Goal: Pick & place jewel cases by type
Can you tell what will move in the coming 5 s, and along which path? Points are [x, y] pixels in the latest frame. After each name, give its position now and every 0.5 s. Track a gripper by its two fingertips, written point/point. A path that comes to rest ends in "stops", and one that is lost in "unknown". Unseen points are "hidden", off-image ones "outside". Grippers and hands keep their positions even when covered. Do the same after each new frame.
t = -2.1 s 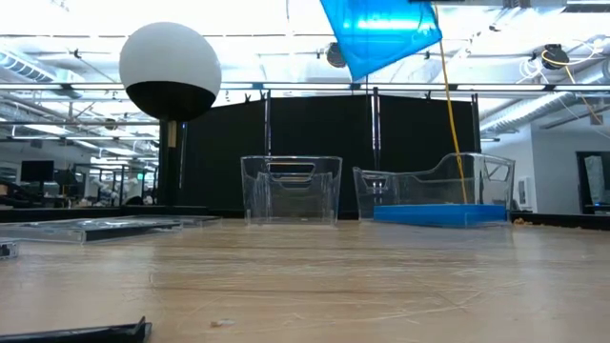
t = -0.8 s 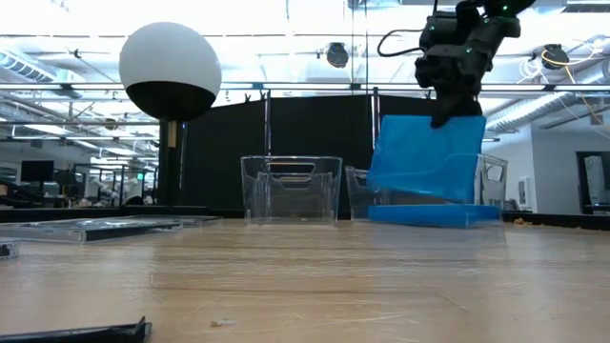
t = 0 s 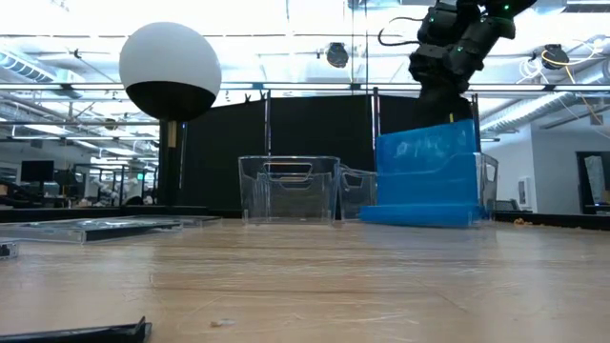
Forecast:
translucent blue case: [426, 168] [420, 191] [418, 204] [418, 204] [418, 204] [418, 204] [418, 204] [418, 204] [418, 204] [424, 204] [450, 204]
translucent blue case: [420, 215] [420, 215] [420, 215] [420, 215] [420, 215] [420, 215] [420, 215] [420, 215] [420, 215] [426, 215] [454, 215]
clear plastic bin: [419, 192] [419, 192] [419, 192] [419, 192] [419, 192] [419, 192] [419, 192] [419, 192] [419, 192] [425, 192] [453, 192]
left gripper: outside outside outside [230, 3]/[227, 1] [229, 7]/[225, 4] [287, 72]/[279, 73] [290, 91]/[282, 94] [262, 97]/[256, 101] [251, 117]/[244, 120] stops
right gripper: [419, 133]/[440, 132] [396, 132]/[400, 123] [383, 98]/[395, 105] [414, 36]/[440, 78] [449, 46]/[479, 94] [464, 69]/[483, 110] [469, 78]/[484, 116] [449, 87]/[462, 111] [398, 127]/[406, 128] [359, 180]/[366, 177] [382, 181]/[389, 179]

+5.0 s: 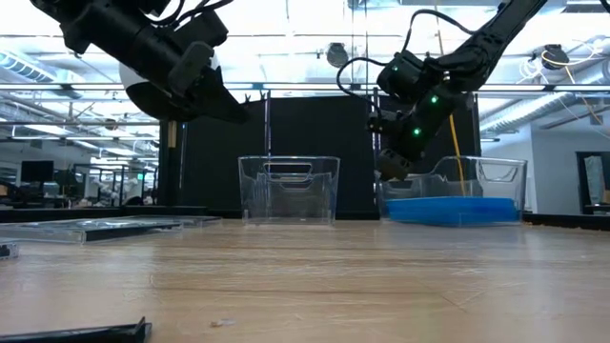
clear jewel case with black tray: [88, 230] [88, 230] [88, 230] [88, 230] [88, 230] [88, 230] [151, 231] [214, 233] [264, 234] [259, 196] [258, 209]
left gripper: [250, 118]/[243, 122] [225, 141]/[218, 143] [85, 149]/[90, 141] [60, 173]/[67, 167] [36, 198]/[44, 194] [11, 223]/[21, 220] [78, 225]/[87, 221] [145, 226]/[154, 223] [198, 228]/[207, 224] [192, 229]/[202, 224] [189, 228]/[200, 223]
right gripper: [382, 181]/[389, 179] [368, 134]/[376, 132] [358, 100]/[379, 120] [362, 123]/[374, 125] [365, 146]/[369, 130] [368, 169]/[364, 135] [360, 193]/[350, 163] [353, 218]/[335, 190] [347, 238]/[325, 213] [327, 162]/[320, 142] [334, 187]/[319, 163]

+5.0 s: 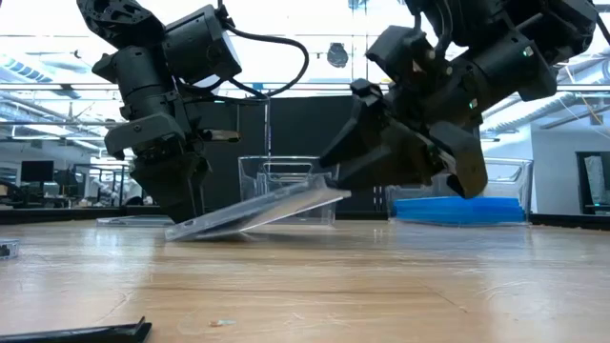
clear jewel case with black tray: [258, 209] [253, 186] [248, 164] [246, 166] [223, 220] [218, 231] [171, 231] [147, 231] [148, 231] [153, 226] [164, 203]
left gripper: [189, 228]/[200, 223] [192, 223]/[202, 219] [195, 218]/[204, 215] [182, 209]/[194, 206] [204, 170]/[211, 165] [141, 195]/[148, 191] [136, 220]/[147, 218] [137, 192]/[149, 192] [112, 180]/[125, 178] [77, 224]/[94, 222] [101, 221]/[115, 218]
right gripper: [334, 187]/[319, 163] [307, 138]/[299, 122] [283, 93]/[280, 84] [280, 94]/[277, 88] [308, 156]/[296, 146] [323, 214]/[311, 205] [268, 233]/[261, 225] [240, 236]/[236, 230] [240, 236]/[236, 230] [238, 227]/[234, 221] [226, 183]/[223, 176]

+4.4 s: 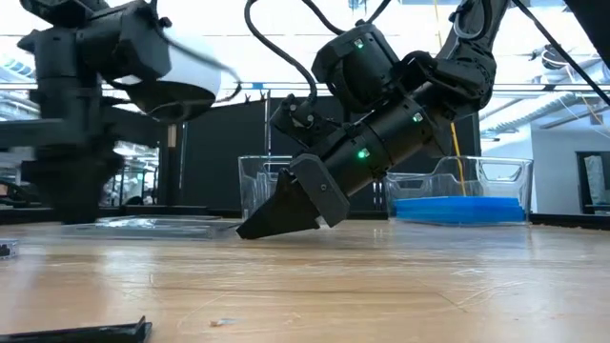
clear jewel case with black tray: [151, 231] [162, 208] [173, 185] [185, 162] [187, 162] [190, 163] [193, 163] [197, 162] [202, 165] [209, 171] [252, 170]
left gripper: [72, 225]/[90, 223] [96, 221]/[111, 219] [119, 218]/[132, 215] [143, 214]/[152, 211] [151, 212]/[160, 208] [159, 210]/[168, 206] [168, 208]/[176, 204] [170, 208]/[178, 204] [171, 208]/[180, 204] stops
right gripper: [240, 236]/[236, 230] [228, 192]/[225, 185] [216, 147]/[214, 140] [204, 102]/[203, 95] [205, 110]/[205, 96] [205, 118]/[207, 97] [206, 127]/[210, 98] [219, 134]/[219, 99] [226, 139]/[226, 101] [238, 151]/[241, 118] [283, 157]/[289, 138]

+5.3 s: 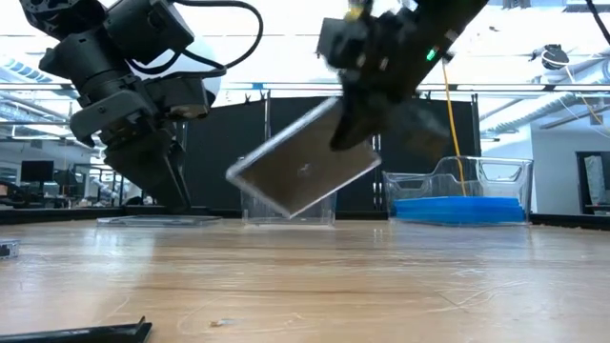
clear jewel case with black tray: [305, 157] [307, 45] [301, 52] [297, 110] [299, 163] [300, 216] stops
left gripper: [180, 212]/[189, 208] [212, 187]/[219, 182] [229, 176]/[237, 167] [231, 175]/[240, 164] [229, 176]/[237, 165] [227, 178]/[234, 166] [207, 187]/[213, 178] [186, 195]/[193, 189] [166, 204]/[172, 201] [162, 214]/[167, 212] [168, 219]/[173, 217]
right gripper: [332, 147]/[336, 132] [340, 37]/[342, 33] [328, 40]/[328, 35] [313, 86]/[318, 81] [303, 126]/[317, 122] [294, 165]/[315, 164] [325, 152]/[342, 145] [357, 138]/[369, 125] [389, 125]/[396, 106] [405, 99]/[418, 115] [415, 82]/[429, 116]

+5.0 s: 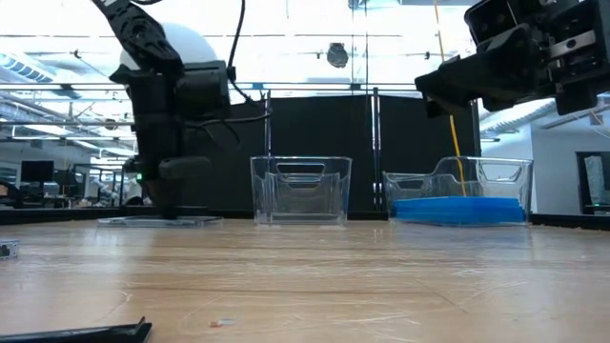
clear jewel case with black tray: [161, 221] [161, 228] [161, 231] [161, 231] [161, 231] [161, 231] [175, 217] [193, 200] [213, 171] [218, 170] [230, 160]
left gripper: [168, 219]/[173, 217] [170, 211]/[189, 209] [117, 208]/[170, 203] [69, 224]/[74, 220] [102, 222]/[108, 219] [76, 226]/[85, 223] [89, 224]/[99, 221] [112, 221]/[123, 218] [140, 218]/[151, 215] [158, 213]/[169, 209] [212, 191]/[225, 185]
right gripper: [415, 82]/[429, 116] [415, 82]/[429, 117] [417, 82]/[431, 118] [406, 148]/[413, 119] [321, 238]/[305, 222] [306, 238]/[294, 224] [288, 209]/[279, 196] [269, 172]/[263, 161] [232, 115]/[230, 109] [234, 110]/[233, 103] [233, 86]/[232, 79]

